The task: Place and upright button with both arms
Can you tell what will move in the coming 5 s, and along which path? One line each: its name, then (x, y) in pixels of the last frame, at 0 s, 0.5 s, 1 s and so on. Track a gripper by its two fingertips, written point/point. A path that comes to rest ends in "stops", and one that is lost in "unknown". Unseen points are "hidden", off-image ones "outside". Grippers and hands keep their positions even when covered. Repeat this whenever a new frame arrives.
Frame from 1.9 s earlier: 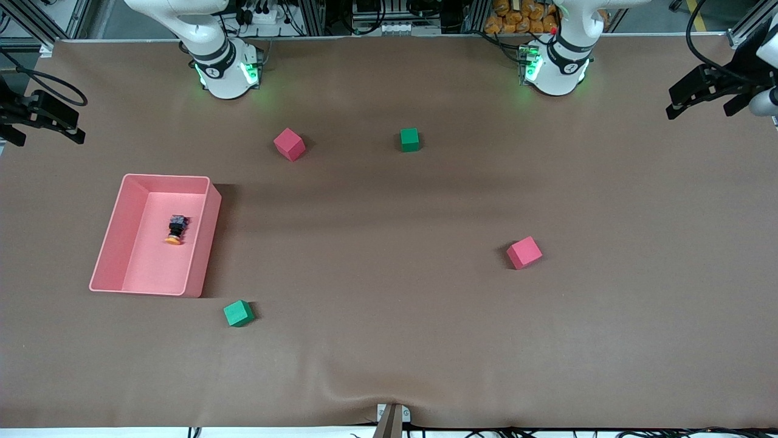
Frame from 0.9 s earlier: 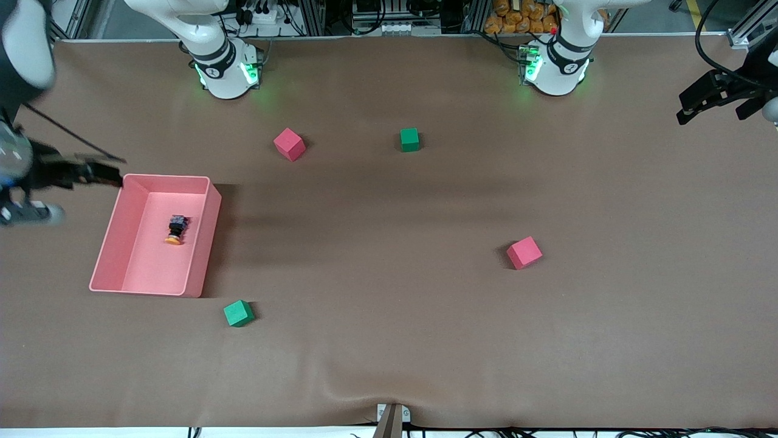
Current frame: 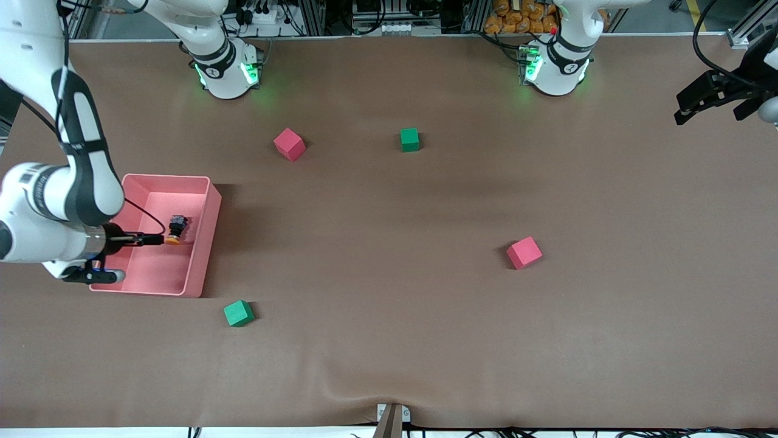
black push button with orange cap: (176, 230) (176, 230) (175, 230) (173, 230) (162, 228) (206, 227) (325, 235) (393, 233) (408, 228) stops
robot's right gripper: (128, 238)/(160, 239) (147, 239)/(177, 240) (152, 236)/(179, 237) (160, 238)/(173, 239) (136, 239)/(150, 239) (188, 239)/(204, 239) (324, 244)/(340, 243) (384, 243)/(397, 241) (402, 236)/(415, 234) (403, 234)/(416, 232) (393, 237)/(424, 231)

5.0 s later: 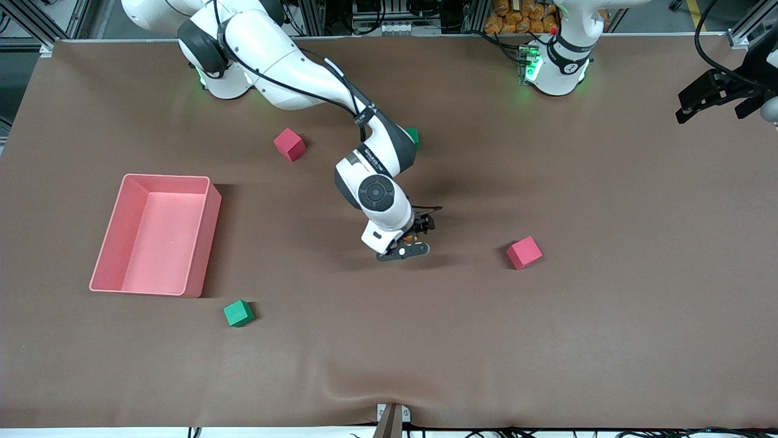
robot's left gripper: (681, 119)/(736, 114) (681, 119)/(736, 114) (681, 120)/(736, 114) (680, 120)/(735, 114) (680, 120)/(735, 115) (680, 120)/(735, 115) (655, 140)/(707, 136) (519, 188)/(563, 188) (438, 216)/(475, 217) (418, 225)/(452, 226) (407, 227)/(439, 228)
robot's right gripper: (393, 237)/(424, 231) (359, 243)/(394, 239) (255, 249)/(295, 251) (153, 237)/(193, 244) (86, 199)/(131, 207) (63, 155)/(111, 163) (66, 144)/(115, 150) (46, 142)/(97, 148) (46, 147)/(96, 153) stops

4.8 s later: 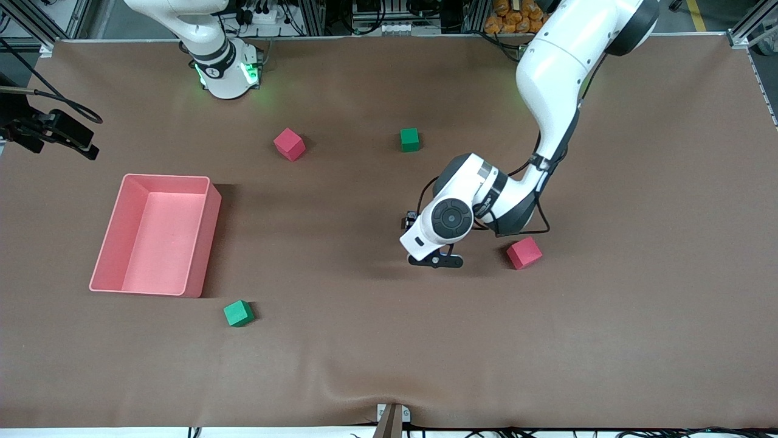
black push button with orange cap: (411, 226) hidden hidden hidden hidden hidden hidden hidden hidden (390, 238) (388, 237)
robot's left gripper: (412, 226)/(445, 228) (398, 225)/(430, 227) (396, 221)/(423, 223) (400, 219)/(417, 221) (402, 220)/(415, 221) (403, 229)/(417, 230) (404, 238)/(419, 237) (399, 242)/(413, 236) (392, 249)/(405, 242) (383, 243)/(396, 238) (380, 244)/(393, 239)

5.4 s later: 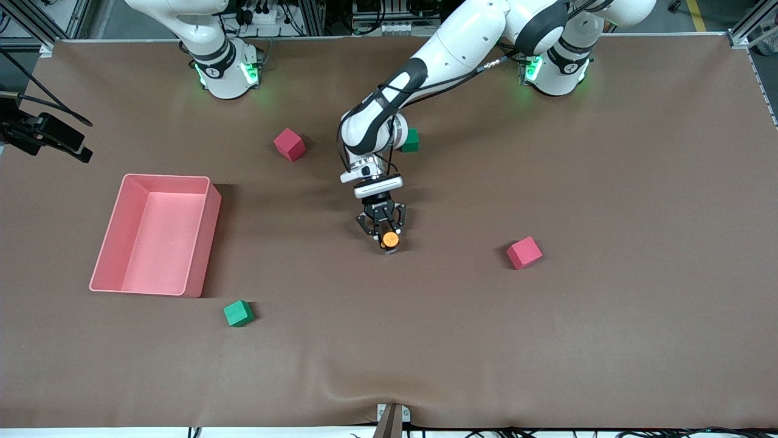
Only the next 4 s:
robot's left gripper: (383, 248)/(396, 244) (385, 251)/(399, 247) (368, 243)/(398, 236) (336, 207)/(370, 196) (380, 181)/(423, 167) (543, 193)/(598, 188) (651, 177)/(706, 178) (671, 138)/(724, 137) (661, 123)/(714, 120)
robot's right gripper: (40, 151)/(88, 158) (40, 151)/(88, 158) (40, 151)/(88, 158) (40, 151)/(88, 158) (36, 155)/(84, 162) (27, 162)/(76, 169) (30, 163)/(79, 171) stops

